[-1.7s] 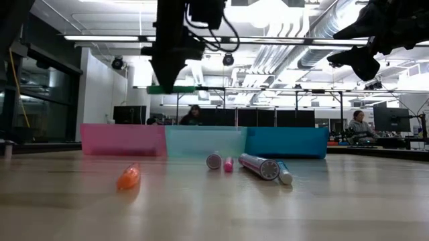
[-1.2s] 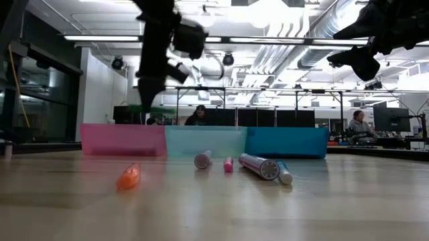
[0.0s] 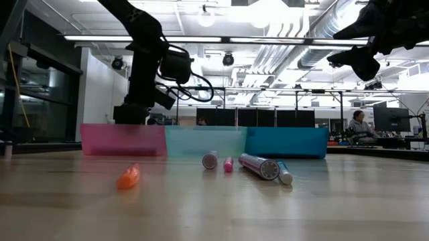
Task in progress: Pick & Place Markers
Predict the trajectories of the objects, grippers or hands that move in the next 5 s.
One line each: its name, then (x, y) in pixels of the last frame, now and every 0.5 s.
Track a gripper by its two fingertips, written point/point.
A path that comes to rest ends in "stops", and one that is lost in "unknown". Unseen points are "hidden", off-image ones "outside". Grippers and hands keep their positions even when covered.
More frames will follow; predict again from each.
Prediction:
purple marker: (210, 160) (209, 160) (210, 160) (209, 160) (210, 160) (211, 160) (207, 160) (210, 160) (205, 159) (201, 159) (200, 159)
robot's left gripper: (137, 132)/(135, 134) (140, 118)/(140, 124) (148, 100)/(159, 100) (168, 105)/(185, 101) (204, 112)/(225, 107) (209, 124)/(232, 120) (200, 132)/(224, 130) (201, 149)/(225, 148) (197, 152)/(220, 152) (187, 161)/(211, 163) (186, 172)/(210, 174)

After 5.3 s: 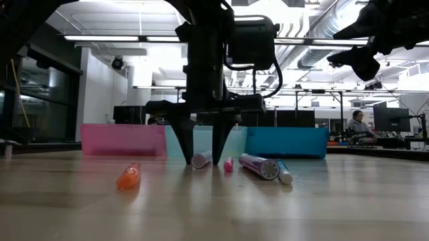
purple marker: (202, 159) (204, 160) (204, 159) (210, 142) (217, 96) (191, 88) (159, 112) hidden hidden hidden hidden
robot's left gripper: (187, 174)/(212, 175) (196, 175)/(206, 175) (198, 175)/(205, 175) (209, 146)/(214, 146) (219, 99)/(222, 98) (189, 88)/(191, 88) (163, 113)/(164, 114) (133, 131)/(133, 132) (132, 135)/(130, 137) (134, 129)/(131, 136) (139, 115)/(144, 118)

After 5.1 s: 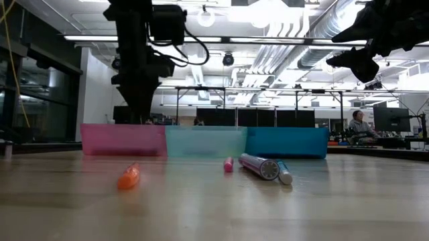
orange highlighter: (129, 176) (129, 176) (129, 176) (129, 176) (129, 176) (129, 176) (129, 176) (127, 176) (125, 176) (154, 166) (197, 129)
robot's left gripper: (140, 115)/(147, 116) (145, 111)/(162, 104) (133, 133)/(160, 125) (144, 141)/(178, 135) (104, 149)/(145, 146) (112, 149)/(154, 145) (109, 175)/(155, 171) (117, 181)/(140, 179) (134, 181)/(139, 180) (148, 172)/(152, 172) (198, 128)/(201, 127)

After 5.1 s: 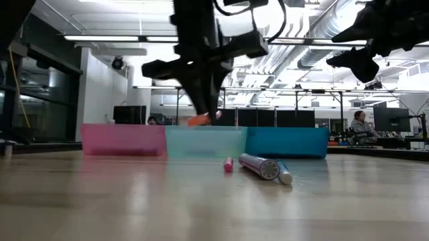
orange highlighter: (204, 118) (218, 104) (209, 109) (204, 111) (200, 112) (199, 115) hidden hidden hidden hidden hidden
robot's left gripper: (206, 119)/(209, 119) (220, 105)/(222, 104) (211, 110)/(212, 110) (204, 113)/(204, 113) (200, 114)/(200, 114) (203, 112)/(202, 113) (201, 111)/(200, 114) (200, 112)/(201, 113) (205, 110)/(212, 106) (203, 105)/(218, 100) (198, 98)/(218, 94)

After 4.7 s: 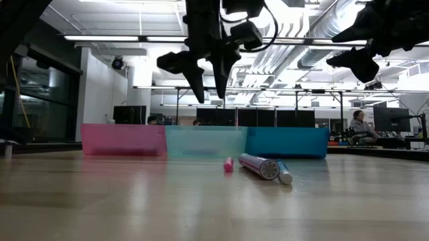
thick silver marker: (259, 167) (259, 167) (259, 167) (259, 167) (263, 167) (268, 168) stops
robot's left gripper: (201, 102)/(219, 98) (201, 111)/(223, 108) (216, 127)/(240, 124) (214, 146)/(238, 145) (214, 155)/(238, 155) (206, 162)/(230, 163) (211, 171)/(236, 171) (208, 180)/(230, 182) (210, 190)/(227, 192) (212, 191)/(224, 193) (216, 192)/(219, 193)

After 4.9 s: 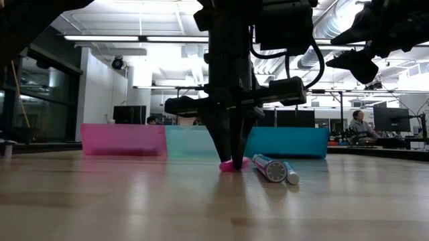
pink highlighter: (234, 164) (235, 164) (232, 161) (221, 138) (214, 105) (210, 113) (207, 120) (204, 133) (202, 141) (203, 142) (203, 151)
robot's left gripper: (216, 192)/(219, 193) (216, 192)/(219, 192) (219, 181)/(222, 181) (212, 139)/(214, 140) (203, 101)/(205, 102) (198, 103)/(199, 103) (196, 118)/(196, 118) (191, 138)/(192, 138) (195, 142)/(195, 142) (197, 131)/(198, 132) (206, 109)/(210, 107)

